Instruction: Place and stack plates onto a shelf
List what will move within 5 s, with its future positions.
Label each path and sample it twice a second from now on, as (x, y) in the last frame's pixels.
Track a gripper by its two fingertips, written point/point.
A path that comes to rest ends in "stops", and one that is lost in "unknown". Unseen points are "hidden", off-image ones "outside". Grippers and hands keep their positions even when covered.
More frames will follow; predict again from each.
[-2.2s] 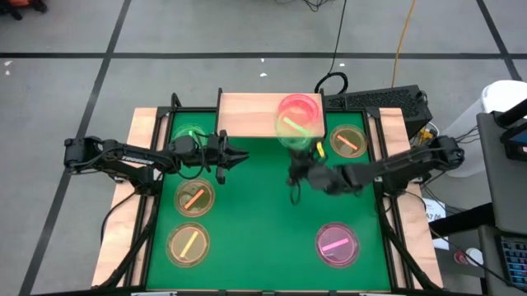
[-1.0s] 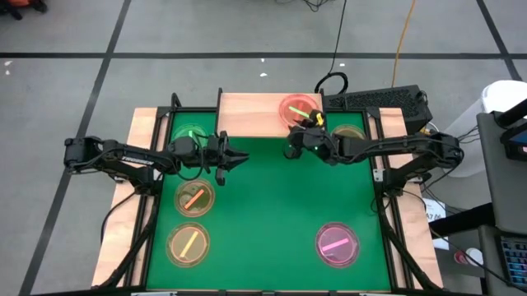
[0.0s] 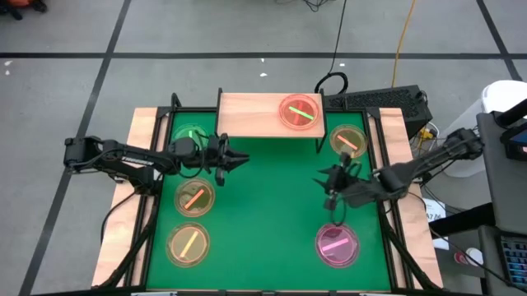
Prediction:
orange translucent plate: (189, 244) (189, 244) (189, 244) (188, 244) (188, 242) (188, 241) (192, 246) (204, 234) (229, 196) (254, 158) (280, 129)
robot's left gripper: (249, 156)/(249, 160) (240, 150)/(241, 154) (216, 187)/(216, 190) (194, 217)/(194, 220) (180, 221)/(180, 225) (183, 224)/(183, 227) (182, 230)/(183, 232) (188, 238)/(188, 238) (221, 214)/(221, 214) (236, 145)/(236, 145) (262, 120)/(262, 120)
robot's right gripper: (313, 177)/(316, 171) (324, 180)/(326, 174) (324, 180)/(325, 174) (322, 187)/(323, 180) (322, 187)/(323, 180) (322, 187)/(323, 180) (322, 187)/(323, 180) (322, 187)/(323, 180) (324, 185)/(325, 177) (351, 162)/(351, 155) (356, 160)/(355, 153)

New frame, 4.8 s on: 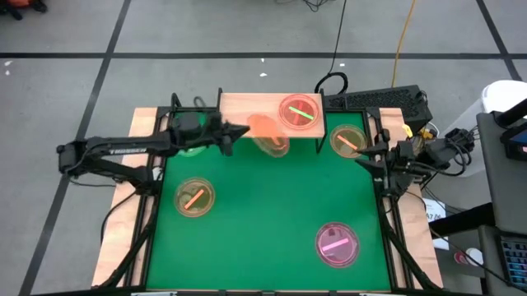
orange translucent plate: (268, 136) (293, 118) (300, 112) (299, 108) (298, 103) (298, 108) stops
robot's left gripper: (250, 128)/(250, 128) (276, 108)/(277, 109) (281, 108)/(282, 109) (276, 101)/(277, 101) (277, 99)/(278, 100) (279, 99)/(279, 100) (277, 98)/(279, 100) (279, 97)/(283, 100) (288, 133)/(289, 138) (291, 136)/(292, 142) (291, 126)/(292, 131)

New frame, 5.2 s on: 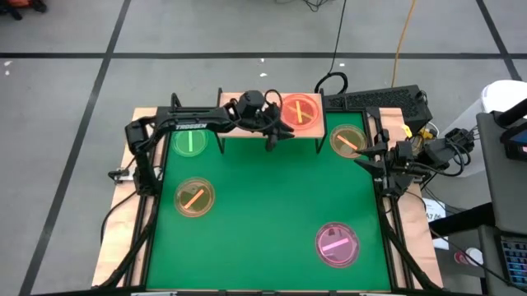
robot's left gripper: (292, 131)/(293, 136) (267, 126)/(267, 133) (236, 127)/(236, 134) (234, 147)/(234, 153) stops
robot's right gripper: (356, 160)/(355, 153) (356, 160)/(355, 153) (356, 160)/(355, 153) (356, 160)/(355, 153) (348, 152)/(349, 146) (338, 145)/(342, 140) (339, 136)/(346, 132) (299, 168)/(302, 161) (316, 163)/(319, 157) (338, 157)/(342, 154) (339, 157)/(343, 153)

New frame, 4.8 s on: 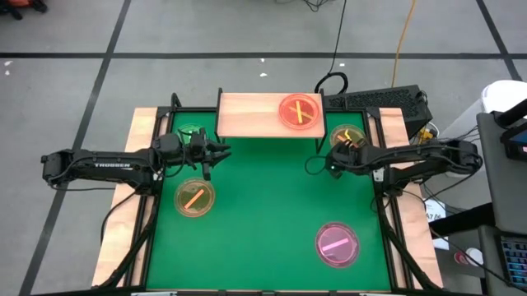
orange translucent plate: (348, 141) (348, 141) (349, 143) (334, 161) (299, 165) (282, 136) (259, 109) (255, 111) stops
robot's left gripper: (231, 147)/(232, 153) (231, 147)/(232, 153) (231, 147)/(232, 153) (231, 148)/(232, 153) (231, 148)/(232, 153) (231, 144)/(232, 150) (232, 146)/(234, 151) (232, 146)/(234, 152) (232, 146)/(234, 152) (228, 148)/(231, 153) (216, 144)/(220, 149)
robot's right gripper: (341, 156)/(346, 152) (339, 157)/(344, 154) (340, 154)/(340, 154) (321, 169)/(321, 169) (309, 167)/(309, 167) (288, 141)/(288, 141) (257, 117)/(257, 117) (249, 121)/(249, 121) (248, 123)/(249, 120) (265, 139)/(266, 134) (297, 161)/(298, 157)

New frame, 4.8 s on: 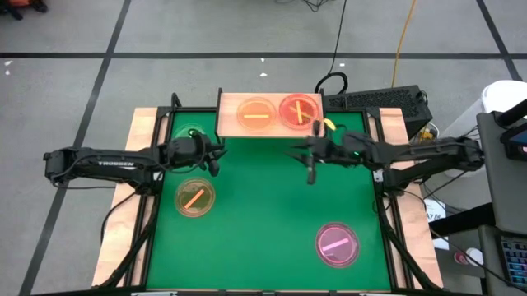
green translucent plate: (190, 141) (190, 141) (190, 141) (190, 141) (190, 141) (189, 141) (189, 138) (206, 114) (239, 103) (251, 114) (252, 117)
robot's left gripper: (224, 146)/(227, 151) (205, 145)/(210, 148) (197, 156)/(201, 160) (195, 153)/(199, 156) (193, 152)/(197, 156) (196, 155)/(196, 155) (199, 147)/(200, 148) (202, 115)/(203, 116) (247, 110)/(247, 112) (260, 119)/(261, 120) (260, 117)/(262, 121)
robot's right gripper: (284, 150)/(285, 146) (310, 164)/(310, 160) (311, 168)/(311, 163) stops

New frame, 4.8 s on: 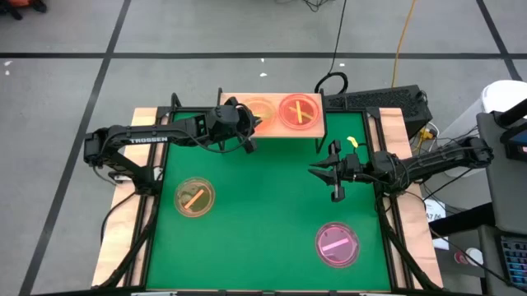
purple translucent plate: (337, 245) (337, 245) (337, 245) (337, 245) (337, 245) (337, 245) (337, 245) (336, 245) (336, 244) (331, 244) (324, 244)
robot's left gripper: (260, 118)/(261, 121) (260, 115)/(262, 120) (266, 134)/(267, 139) (261, 140)/(263, 144) (259, 134)/(261, 138) (242, 131)/(244, 135) (238, 154)/(240, 159) stops
robot's right gripper: (310, 169)/(309, 165) (309, 169)/(309, 165) (309, 169)/(309, 165) (309, 169)/(309, 166) (309, 170)/(309, 166) (304, 167)/(305, 164) (302, 203)/(301, 200) (328, 221)/(329, 218) (332, 224)/(333, 221) (331, 224)/(331, 223) (296, 199)/(296, 199)

